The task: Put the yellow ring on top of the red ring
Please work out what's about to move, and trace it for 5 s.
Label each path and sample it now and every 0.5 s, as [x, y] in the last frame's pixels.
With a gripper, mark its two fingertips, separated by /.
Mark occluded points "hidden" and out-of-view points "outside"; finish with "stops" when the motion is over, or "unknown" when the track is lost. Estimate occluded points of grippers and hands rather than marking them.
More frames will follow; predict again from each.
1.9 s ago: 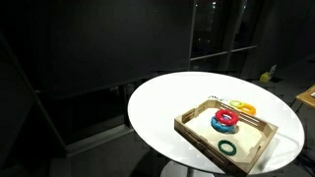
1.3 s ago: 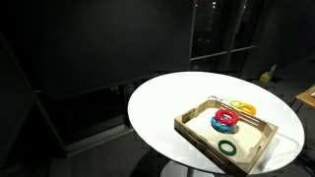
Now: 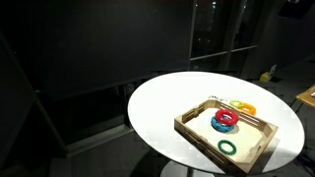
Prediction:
gripper: [297, 20]/[285, 19] [284, 35]/[266, 37] [280, 55]/[261, 58] [278, 67]/[260, 69] [278, 66]/[259, 69] [271, 63]/[250, 64] [267, 68]/[246, 68] [260, 77]/[241, 77] [256, 84]/[238, 85] [252, 89]/[236, 91] [250, 95]/[234, 98]

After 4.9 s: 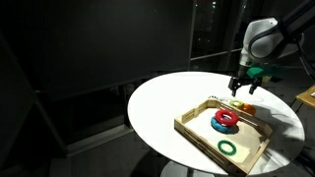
gripper: [250, 95]/[234, 97] [251, 100]/[234, 103] [251, 103]/[235, 105] [251, 104]/[235, 107] [251, 103]/[235, 107] [248, 102]/[233, 105] [248, 102]/[232, 105] [248, 102]/[232, 106] [248, 103]/[232, 106] stops

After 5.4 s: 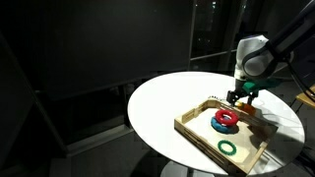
yellow ring: [237, 104] [240, 104] [239, 101] [236, 93] [233, 90] [232, 97] [235, 106] [236, 111] [235, 113] [236, 115] [237, 117]
gripper: [249, 105]/[233, 109] [246, 107]/[235, 109] [245, 104]/[234, 106] [242, 94]/[230, 96] [239, 91]/[226, 93] [238, 99]/[226, 102] [242, 107]/[229, 111] [242, 113]/[230, 117] [240, 114]/[229, 118] [244, 112]/[228, 118] [250, 101]/[232, 106]

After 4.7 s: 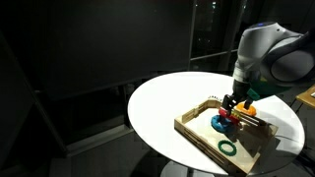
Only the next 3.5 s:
gripper: [246, 110]/[229, 115] [253, 96]/[235, 101] [270, 81]/[250, 87] [283, 69]/[265, 76] [294, 52]/[278, 57] [304, 33]/[287, 35] stops

